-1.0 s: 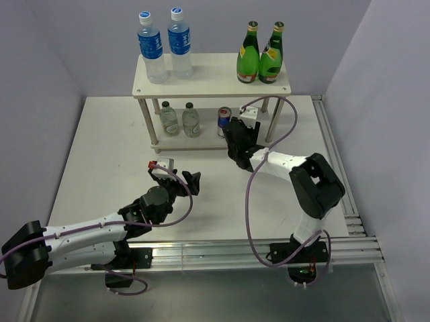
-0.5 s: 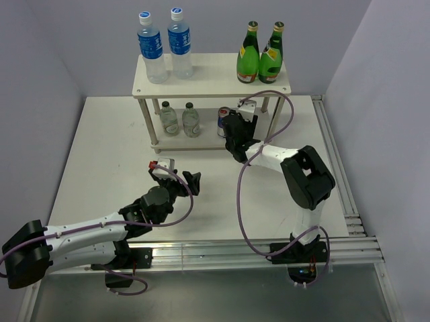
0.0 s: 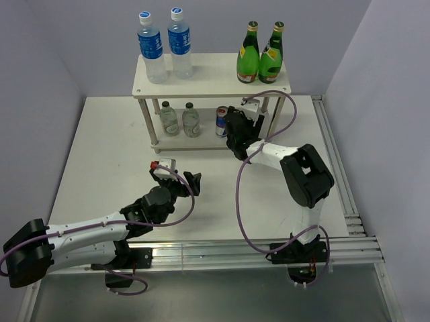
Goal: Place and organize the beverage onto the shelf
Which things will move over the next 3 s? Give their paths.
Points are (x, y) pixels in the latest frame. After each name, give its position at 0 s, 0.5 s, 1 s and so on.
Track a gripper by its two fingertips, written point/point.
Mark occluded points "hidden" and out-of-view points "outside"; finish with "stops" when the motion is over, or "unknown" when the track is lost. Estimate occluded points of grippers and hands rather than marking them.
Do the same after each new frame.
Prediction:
robot's left gripper: (177, 171)/(200, 173) (177, 171)/(200, 174) (177, 170)/(199, 173) (175, 171)/(198, 173) (157, 149)/(182, 149) (129, 145)/(156, 143) unknown
robot's right gripper: (237, 117)/(256, 123) (239, 124)/(259, 130) (233, 132)/(254, 136) (225, 144)/(249, 145) (258, 144)/(283, 147) (286, 145)/(309, 148) unknown

